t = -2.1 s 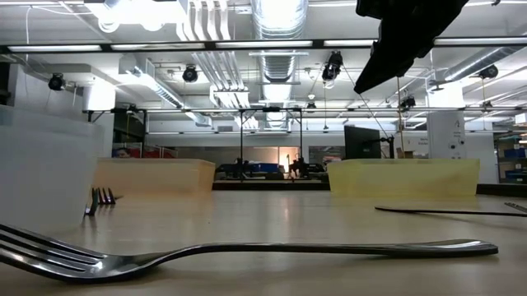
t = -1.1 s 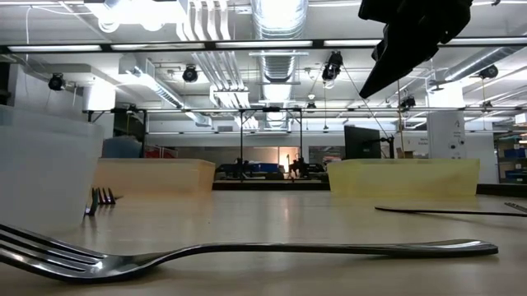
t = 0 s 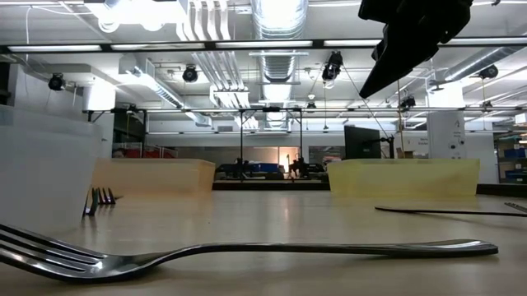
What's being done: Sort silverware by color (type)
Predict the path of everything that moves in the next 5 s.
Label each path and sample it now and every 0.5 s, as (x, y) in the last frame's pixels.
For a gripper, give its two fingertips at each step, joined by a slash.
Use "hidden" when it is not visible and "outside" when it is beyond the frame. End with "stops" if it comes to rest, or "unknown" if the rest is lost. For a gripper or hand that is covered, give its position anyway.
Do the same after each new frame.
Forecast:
translucent white plastic bin: (44, 169) (44, 169) (45, 169) (46, 169) (48, 169) (67, 154) (60, 153) (45, 158) (26, 170) stops
shiny silver fork: (235, 251) (235, 251) (235, 251) (235, 251) (235, 251) (235, 251) (243, 250) (251, 249) stops
dark metal fork: (76, 206) (76, 206) (77, 206) (78, 206) (79, 206) (144, 201) (156, 200) stops
dark metal fork: (109, 197) (109, 197) (109, 197) (109, 197) (109, 197) (129, 197) stops
robot's left gripper: outside outside outside outside outside outside outside outside outside outside (67, 31)/(98, 21)

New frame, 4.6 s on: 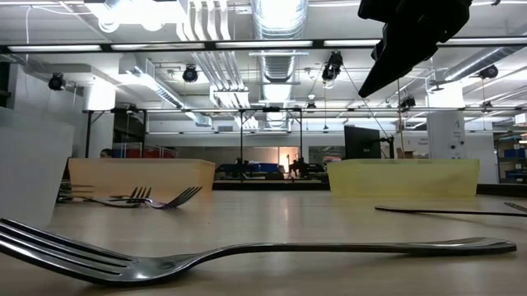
dark metal fork: (156, 200) (156, 200) (156, 200) (156, 200) (156, 200) (156, 200) (156, 200) (158, 200) (167, 178) (154, 89) (38, 22)
dark metal fork: (92, 199) (92, 199) (92, 199) (92, 199) (92, 199) (92, 199) (92, 199) (87, 200) (80, 201) stops
robot's left gripper: outside (86, 45)/(107, 39) (101, 110)/(80, 109) (149, 141)/(131, 138) (168, 177)/(151, 178) (162, 195)/(146, 196) (160, 210)/(149, 211) (155, 219)/(154, 219) (192, 182)/(192, 182) (182, 98)/(182, 98) outside

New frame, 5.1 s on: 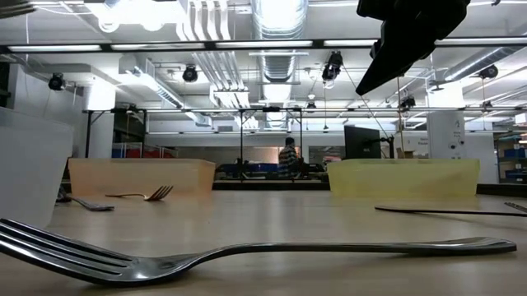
dark metal fork: (141, 195) (141, 195) (141, 195) (141, 195) (141, 195) (141, 195) (141, 195) (141, 195) (144, 190) (152, 178) (145, 140)
robot's left gripper: outside outside outside (106, 107)/(101, 106) (139, 145)/(136, 145) (154, 165)/(151, 166) (144, 172)/(134, 176) (146, 191)/(134, 195) (140, 204)/(136, 205) (148, 194)/(148, 194) (169, 144)/(169, 144)

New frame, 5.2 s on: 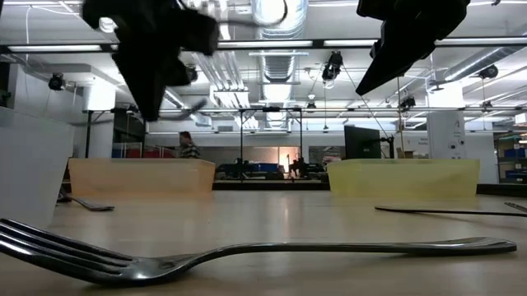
dark metal fork: (138, 118) (37, 36) hidden hidden hidden hidden hidden hidden hidden hidden hidden
robot's left gripper: (151, 121)/(151, 121) (1, 37)/outside outside outside outside outside outside outside outside outside outside

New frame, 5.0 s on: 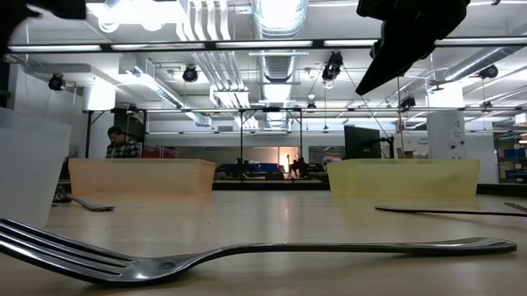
dark metal fork: (80, 201) (80, 201) (80, 201) (80, 201) (91, 188) (109, 165) (128, 142) hidden hidden hidden hidden
robot's left gripper: outside (65, 133)/(21, 134) (85, 166)/(66, 168) (79, 186)/(59, 189) (81, 206)/(61, 210) (84, 205)/(84, 205) (146, 139)/(146, 139) (19, 14)/(18, 12) outside outside outside

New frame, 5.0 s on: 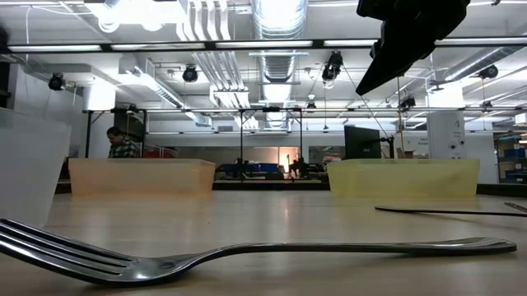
shiny silver fork: (251, 249) (251, 249) (251, 249) (251, 249) (250, 240) (241, 197) (233, 153) (219, 119) (185, 126) (150, 133) (122, 139)
robot's left gripper: outside outside (257, 45)/(251, 30) (288, 87)/(284, 69) (282, 192)/(289, 189) (266, 244)/(269, 262) (269, 230)/(270, 230) (212, 95)/(212, 95) (157, 75)/(157, 75) (144, 123)/(144, 123) (143, 139)/(143, 140)

